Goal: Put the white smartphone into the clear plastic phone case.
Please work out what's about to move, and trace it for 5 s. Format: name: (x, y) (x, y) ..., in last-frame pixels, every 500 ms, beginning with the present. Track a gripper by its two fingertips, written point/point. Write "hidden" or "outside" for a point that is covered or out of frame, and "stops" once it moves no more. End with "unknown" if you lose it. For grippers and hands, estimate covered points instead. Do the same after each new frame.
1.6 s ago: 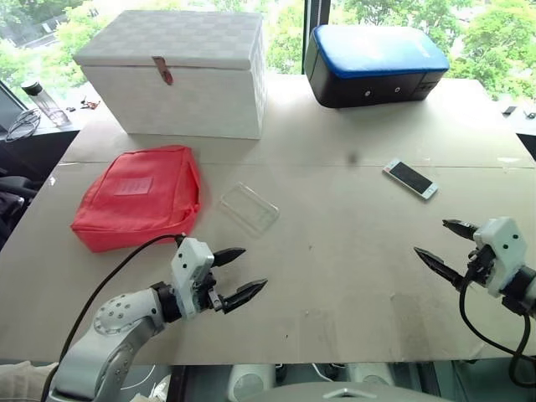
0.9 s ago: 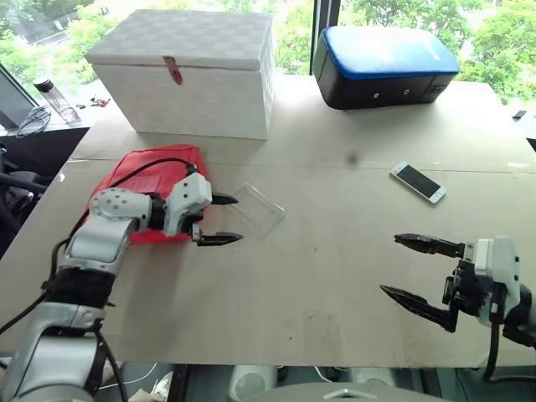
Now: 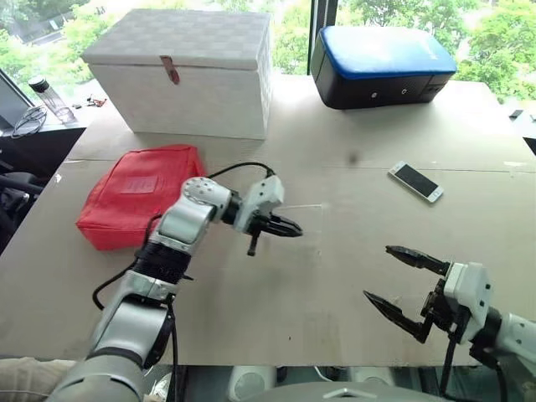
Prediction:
clear plastic phone case: (292, 219) (296, 233) (300, 245) (298, 245) (296, 245) (295, 245) (295, 244) stops
white smartphone: (416, 182) (414, 181) (410, 180) (398, 186) (387, 191) (353, 197) (337, 214) (320, 232) (311, 242) stops
left gripper: (301, 229)/(302, 234) (301, 220)/(307, 243) (298, 211)/(309, 249) (291, 208)/(306, 244) (284, 205)/(302, 240) (273, 210)/(291, 245) (263, 223)/(279, 262) (252, 237)/(266, 279) (244, 244)/(257, 288) (234, 244)/(248, 287) (224, 244)/(238, 286)
right gripper: (385, 248)/(363, 291) (405, 206)/(380, 237) (417, 162)/(391, 183) (402, 170)/(383, 190) (387, 179)/(375, 196) (354, 185)/(346, 204) (336, 202)/(330, 224) (318, 219)/(313, 244) (308, 229)/(304, 257) (311, 227)/(305, 258) (314, 225)/(307, 260)

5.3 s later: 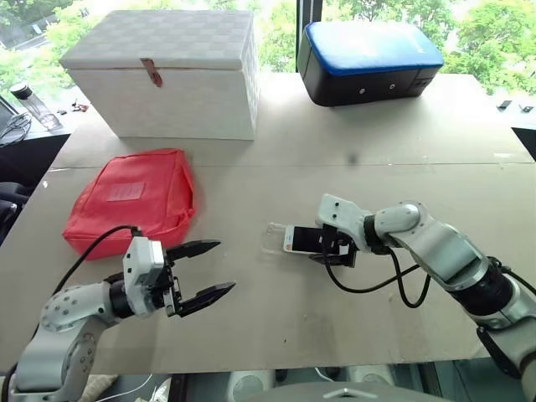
clear plastic phone case: (295, 241) (294, 241) (290, 241) (288, 243) (287, 244) (286, 243) stops
white smartphone: (316, 240) (315, 241) (311, 242) (308, 243) (308, 242) (308, 241) (306, 242) stops
left gripper: (221, 242)/(235, 283) (225, 234)/(240, 275) (227, 235)/(243, 274) (231, 232)/(246, 272) (235, 233)/(250, 272) (236, 233)/(251, 272) stops
right gripper: (316, 222)/(308, 256) (304, 226)/(302, 240) (295, 231)/(294, 235) (293, 233)/(293, 237) (311, 214)/(311, 218) (329, 212)/(330, 215) (317, 220)/(317, 224) (298, 230)/(298, 234) (287, 237)/(287, 242) (286, 243)/(286, 247) (301, 219)/(302, 223)

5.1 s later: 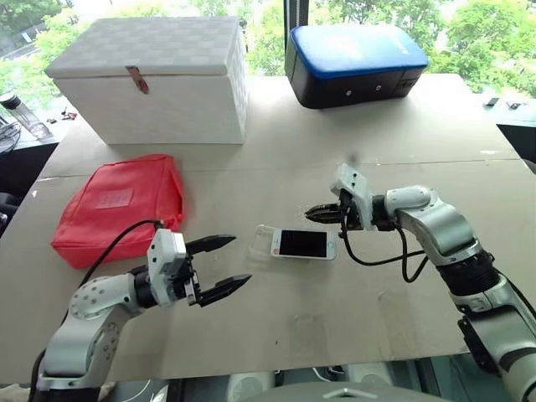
clear plastic phone case: (282, 243) (282, 243) (282, 245) (281, 244) (281, 244) (284, 245) (289, 245) (292, 246) (298, 250) (299, 243) (300, 232)
white smartphone: (303, 244) (303, 244) (302, 247) (301, 246) (300, 245) (302, 248) (305, 246) (308, 247) (303, 250) (299, 241) (300, 231)
left gripper: (236, 237)/(251, 275) (235, 234)/(252, 270) (234, 233)/(250, 269) (232, 234)/(249, 269) (231, 235)/(249, 270) (231, 228)/(250, 259) (246, 239)/(247, 242) (256, 241)/(257, 244) (264, 245)/(264, 248) (266, 243)/(267, 247) (265, 236)/(266, 239)
right gripper: (305, 213)/(306, 217) (322, 222)/(322, 225) (321, 227)/(322, 231) (303, 230)/(303, 233) (281, 236)/(281, 240) (290, 224)/(291, 228) (347, 245)/(348, 248) (343, 252)/(343, 256) (334, 258)/(334, 262) (329, 244)/(329, 248) (317, 227)/(318, 231)

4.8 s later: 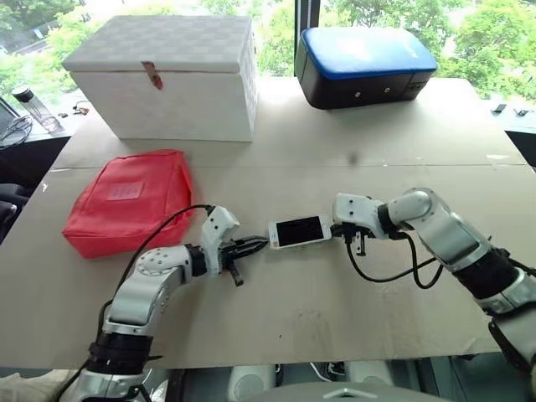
clear plastic phone case: (300, 233) (301, 232) (301, 231) (301, 230) (304, 230) (298, 232) (294, 233) (295, 233) (293, 234) (290, 237) (290, 239)
white smartphone: (300, 231) (301, 231) (301, 230) (301, 229) (304, 229) (298, 230) (294, 232) (295, 231) (293, 233) (290, 236) (290, 237)
left gripper: (268, 239)/(269, 242) (260, 231)/(261, 234) (253, 224)/(254, 227) (255, 239)/(255, 241) (266, 242)/(267, 245) (260, 225)/(261, 229) (283, 209)/(284, 213) (287, 226)/(288, 229) (282, 235)/(283, 238) (282, 239)/(283, 242) (285, 241)/(286, 244)
right gripper: (328, 229)/(329, 233) (300, 225)/(301, 229) (277, 226)/(278, 230) (284, 231)/(285, 235) (343, 210)/(343, 214) (331, 218)/(332, 222) (333, 210)/(334, 214) (325, 212)/(326, 215) (317, 218)/(318, 221) (311, 223)/(311, 227) (307, 224)/(308, 228)

